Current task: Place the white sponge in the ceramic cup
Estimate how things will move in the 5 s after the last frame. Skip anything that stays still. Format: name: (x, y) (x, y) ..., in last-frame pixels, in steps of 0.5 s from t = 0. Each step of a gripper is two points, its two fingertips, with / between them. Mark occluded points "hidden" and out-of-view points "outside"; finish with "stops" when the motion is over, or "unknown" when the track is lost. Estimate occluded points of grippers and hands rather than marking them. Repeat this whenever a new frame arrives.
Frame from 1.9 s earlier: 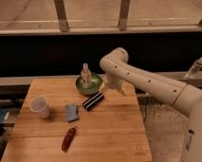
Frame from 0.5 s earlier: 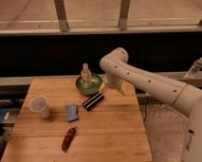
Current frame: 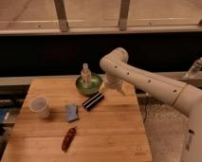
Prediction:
robot's right gripper: (101, 93)/(123, 95) (98, 94)/(119, 95) (80, 100)/(101, 98) (73, 103)/(94, 100) (73, 104)/(94, 102) (64, 106)/(85, 104) (62, 107)/(82, 104) (62, 108)/(83, 105) (59, 110)/(80, 107) (56, 110)/(77, 106) (55, 111)/(75, 107)

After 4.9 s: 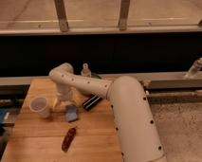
blue-gray sponge: (72, 113) (72, 113) (72, 113) (72, 113) (71, 111) (71, 109) (70, 105) (66, 94) (59, 85) (54, 85) (52, 86)
robot's right gripper: (55, 111)/(75, 106) (58, 112)/(78, 108) (59, 112)/(79, 108) (61, 113)/(78, 109) (66, 112)/(72, 111) (67, 110)/(71, 109) (68, 102)/(72, 101) (63, 91)/(68, 90) (56, 82)/(61, 81) (50, 82)/(55, 80) (50, 82)/(55, 81)

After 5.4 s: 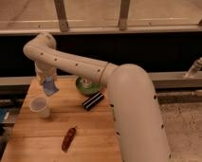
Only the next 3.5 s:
blue-gray sponge: (50, 86) (45, 88) (40, 90) (36, 94) (36, 97) (37, 99) (38, 99) (39, 100)
robot's right gripper: (46, 83)/(51, 81) (41, 84)/(46, 82) (34, 86)/(39, 84) (31, 91)/(36, 88) (30, 94)/(36, 92) (30, 96)/(39, 93) (25, 99)/(45, 91) (25, 100)/(46, 92)

